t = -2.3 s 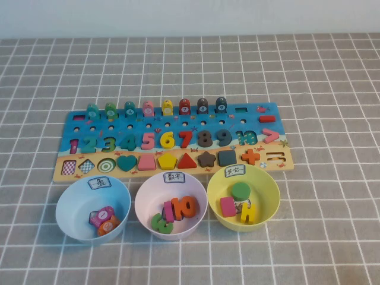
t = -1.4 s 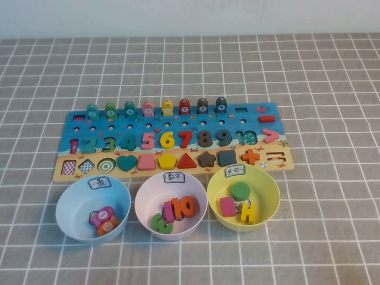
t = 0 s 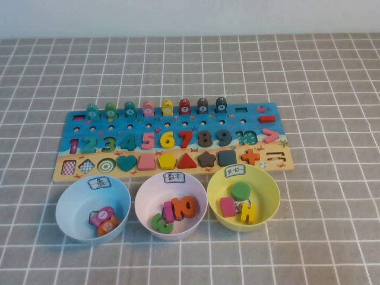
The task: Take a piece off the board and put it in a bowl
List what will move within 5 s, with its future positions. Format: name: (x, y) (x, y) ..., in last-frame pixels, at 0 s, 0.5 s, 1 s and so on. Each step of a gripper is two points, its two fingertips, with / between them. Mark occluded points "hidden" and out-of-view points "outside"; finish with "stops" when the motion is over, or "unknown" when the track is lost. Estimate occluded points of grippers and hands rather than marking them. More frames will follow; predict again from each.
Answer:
robot's right gripper: outside (367, 210)/(367, 210) (324, 155)/(324, 155) (283, 128)/(283, 128) (263, 124)/(280, 122) (259, 130)/(279, 128) (259, 134)/(279, 132) (262, 140)/(281, 138) stops

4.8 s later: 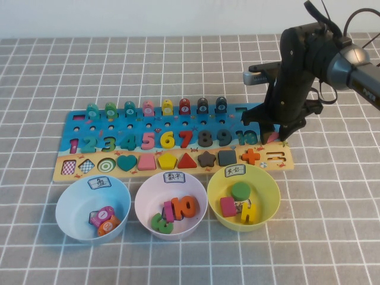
pink greater-than sign piece: (271, 136) (271, 134) (276, 142) (282, 151) (287, 159) hidden hidden hidden (261, 211) stops
robot's right gripper: (264, 140)/(279, 138) (264, 136)/(279, 134) (264, 132)/(279, 130) (269, 131)/(285, 129) (274, 167)/(292, 161) (245, 192)/(259, 183) (251, 203)/(264, 194) (252, 207)/(265, 198) (251, 207)/(265, 197) (251, 209)/(268, 197) (272, 190)/(278, 186)

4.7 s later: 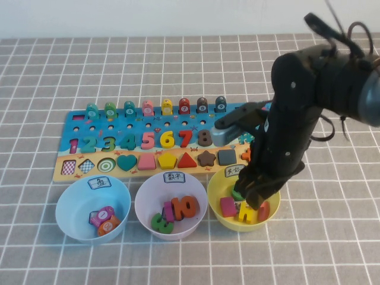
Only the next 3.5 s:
robot's right gripper: (253, 204)/(270, 191) (290, 198)/(291, 197) (340, 217)/(340, 217) (355, 242)/(355, 241) outside outside outside outside

